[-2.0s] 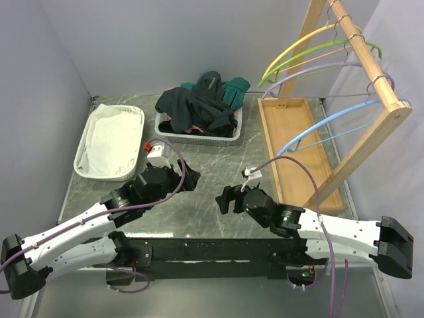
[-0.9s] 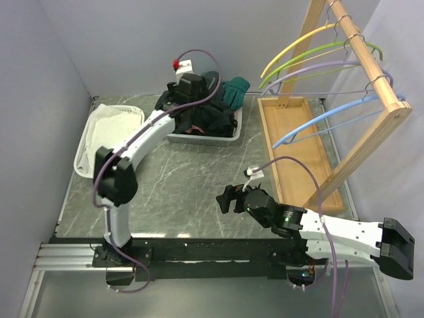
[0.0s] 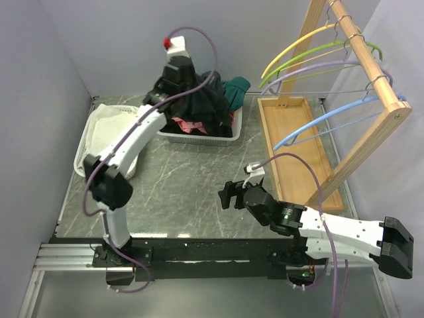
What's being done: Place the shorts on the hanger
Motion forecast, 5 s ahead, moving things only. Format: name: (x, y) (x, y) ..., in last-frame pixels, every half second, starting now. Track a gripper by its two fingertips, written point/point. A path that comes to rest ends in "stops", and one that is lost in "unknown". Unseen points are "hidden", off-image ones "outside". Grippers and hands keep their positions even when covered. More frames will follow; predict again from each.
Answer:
dark shorts: (197, 99) (175, 92) (207, 138) (203, 175) (202, 175) (201, 169) (199, 170) stops
blue hanger: (341, 117) (342, 118) (344, 122) (342, 118) (342, 118) (339, 120) (332, 123) (329, 118) stops
robot's left gripper: (192, 75)/(192, 75) (182, 52)/(182, 52) (195, 97)/(195, 97) (182, 170)/(186, 169) (167, 164)/(189, 155) (173, 185)/(190, 182) (182, 193)/(198, 192) (189, 195)/(202, 195) (191, 200)/(205, 201) (196, 191)/(212, 190) (202, 190)/(204, 190)
robot's right gripper: (220, 191)/(240, 187) (218, 186)/(239, 181) (215, 187)/(235, 181) (213, 199)/(232, 194) (199, 208)/(212, 205) (229, 177)/(229, 177) (237, 162)/(237, 162) (236, 156)/(236, 156) (232, 157)/(232, 157) stops

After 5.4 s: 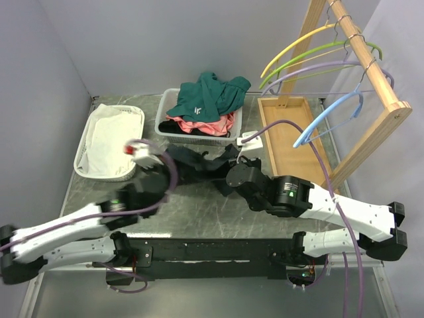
dark shorts: (197, 167) (183, 166) (188, 186) (189, 192) (191, 193) (193, 193) stops
blue hanger: (331, 117) (336, 108) (335, 97) (340, 99) (344, 97) (340, 97) (341, 95) (340, 95) (343, 95) (339, 95) (344, 98)
purple hanger: (330, 76) (332, 76) (334, 75) (326, 86) (328, 87) (323, 82) (329, 78) (332, 77) stops
robot's left gripper: (180, 159)/(180, 159) (169, 125)/(169, 125) (175, 181)/(181, 180) (170, 160)/(188, 157) (167, 158)/(186, 156) (167, 158)/(187, 156) (168, 158)/(188, 156) (170, 158)/(189, 156) (171, 157)/(190, 156) (170, 156)/(189, 155) (169, 154)/(188, 153)
robot's right gripper: (238, 160)/(238, 160) (247, 130)/(247, 130) (231, 183)/(231, 183) (215, 184)/(230, 181) (212, 199)/(229, 193) (242, 165)/(261, 169) (269, 140)/(285, 145) (284, 109)/(301, 118) (284, 88)/(298, 98) (284, 84)/(291, 90) (285, 83)/(292, 90)

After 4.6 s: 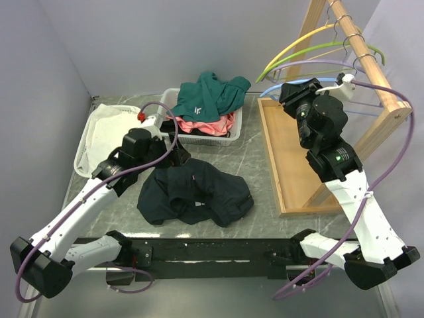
blue hanger: (339, 95) (345, 98) (342, 95) (345, 95) (343, 95) (342, 93) (346, 90) (344, 89) (340, 88) (325, 102) (321, 103)
wooden clothes rack: (333, 111) (333, 111) (333, 111) (333, 111) (333, 111) (333, 111) (333, 111) (332, 111) (331, 111) (325, 113) (321, 113)
robot's left gripper: (170, 156)/(189, 155) (169, 154)/(188, 153) (168, 154)/(187, 152) (167, 153)/(186, 152) (167, 153)/(185, 152) (166, 153)/(184, 151) stops
robot's right gripper: (285, 84)/(290, 89) (284, 83)/(292, 90) (284, 79)/(293, 86) (289, 79)/(291, 81) (289, 74)/(299, 84) (287, 60)/(298, 70) (289, 67)/(293, 71) (286, 73)/(287, 74) (272, 86)/(273, 87) (256, 105)/(257, 106) (254, 109)/(255, 109)

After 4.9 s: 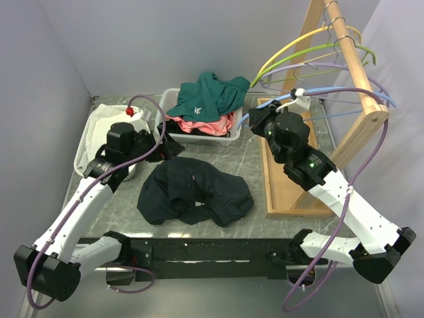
blue hanger: (317, 105) (329, 100) (337, 98) (338, 101) (342, 107) (333, 111) (290, 113) (253, 121) (248, 122) stops
purple hanger: (325, 79) (325, 79) (325, 79) (325, 79) (326, 79) (326, 80) (320, 80) (311, 77) (308, 75) (309, 77) (311, 79)
green hanger: (315, 60) (315, 60) (315, 60) (315, 60) (316, 60) (316, 60) (313, 60) (308, 59) (314, 58) (327, 64) (324, 61)
robot's left gripper: (166, 150)/(183, 148) (167, 152)/(184, 149) (167, 152)/(184, 149) (167, 152)/(184, 150) (167, 152)/(184, 150) (168, 153)/(185, 151) (170, 154)/(187, 152) (180, 155)/(193, 162) (184, 159)/(200, 168) (185, 154)/(198, 161) (181, 150)/(201, 161)
robot's right gripper: (251, 110)/(252, 111) (261, 99)/(262, 99) (265, 104)/(266, 104) (273, 105)/(274, 105) (271, 115)/(272, 115) (267, 116)/(268, 116) (229, 131)/(230, 131) (202, 148)/(203, 148) (193, 150)/(193, 150) (191, 145)/(192, 145) (195, 142)/(196, 143)

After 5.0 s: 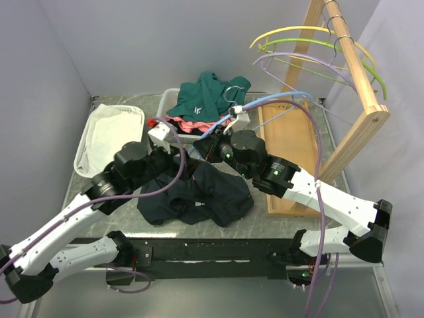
blue hanger: (246, 119) (239, 116) (216, 125) (204, 133) (195, 142) (177, 163) (169, 196) (155, 207) (148, 216) (150, 222) (154, 218)
purple hanger: (311, 79) (335, 81) (328, 80) stops
green hanger: (323, 60) (323, 61) (320, 60) (319, 59) stops
robot's left gripper: (180, 150)/(200, 161) (170, 136)/(188, 147) (174, 134)/(191, 142) (178, 142)/(194, 148) (184, 143)/(193, 145) (176, 156)/(178, 156) (169, 187)/(171, 187) (156, 197)/(158, 198) (150, 203)/(152, 204) (155, 208)/(156, 209) (161, 211)/(162, 211)
robot's right gripper: (195, 143)/(196, 143) (193, 152)/(194, 152) (180, 182)/(181, 182) (175, 184)/(176, 183) (170, 188)/(170, 187) (185, 190)/(197, 183) (214, 210)/(228, 206) (221, 215)/(234, 211) (222, 222)/(238, 216) (231, 199)/(231, 199) (222, 174)/(222, 174)

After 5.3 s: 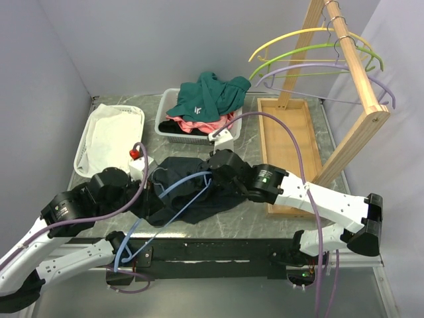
dark shorts: (193, 189) (192, 179) (192, 162) (188, 154) (182, 144) (169, 130) (175, 133) (190, 164) (184, 190) (172, 212) (174, 207)
blue hanger: (157, 213) (164, 189) (170, 169) (170, 159) (166, 149) (159, 136) (167, 135) (183, 157) (179, 175) (168, 191) (167, 187)
robot's left gripper: (164, 204)/(166, 204) (170, 178)/(172, 180) (167, 163)/(168, 164) (165, 155)/(166, 155) (162, 151)/(164, 151) (151, 135)/(153, 134) (163, 132)/(165, 131) (181, 154)/(183, 154) (171, 161)/(173, 161) (171, 173)/(173, 173) (170, 176)/(172, 177)
robot's right gripper: (215, 167)/(215, 167) (185, 145)/(185, 145) (168, 169)/(179, 155) (188, 179)/(201, 172) (178, 175)/(188, 173) (183, 187)/(183, 187) (183, 186)/(183, 186) (191, 166)/(191, 166) (192, 183)/(202, 176) (181, 175)/(194, 165) (207, 133)/(207, 133)

